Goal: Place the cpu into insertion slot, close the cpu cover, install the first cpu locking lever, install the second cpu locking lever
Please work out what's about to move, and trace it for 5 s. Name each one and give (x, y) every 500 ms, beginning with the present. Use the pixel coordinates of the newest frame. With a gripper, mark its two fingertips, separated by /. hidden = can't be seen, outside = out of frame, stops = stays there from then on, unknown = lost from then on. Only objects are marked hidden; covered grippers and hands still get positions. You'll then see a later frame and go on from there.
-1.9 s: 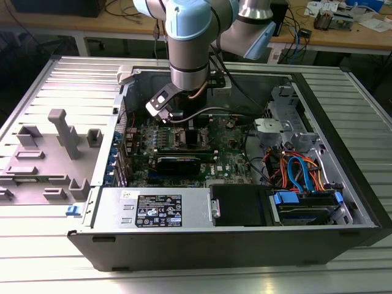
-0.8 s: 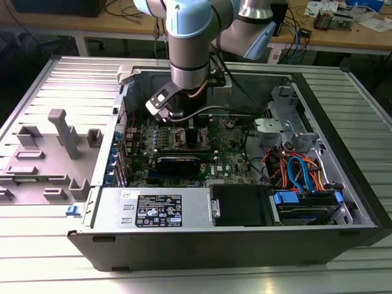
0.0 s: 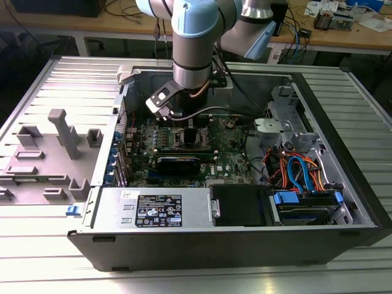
gripper: (188, 146)/(188, 130) (189, 145)/(188, 129) (189, 145)/(188, 130) (189, 146)/(188, 131) (190, 142)/(189, 127) (191, 138)/(191, 131) (191, 135)/(191, 135) stops

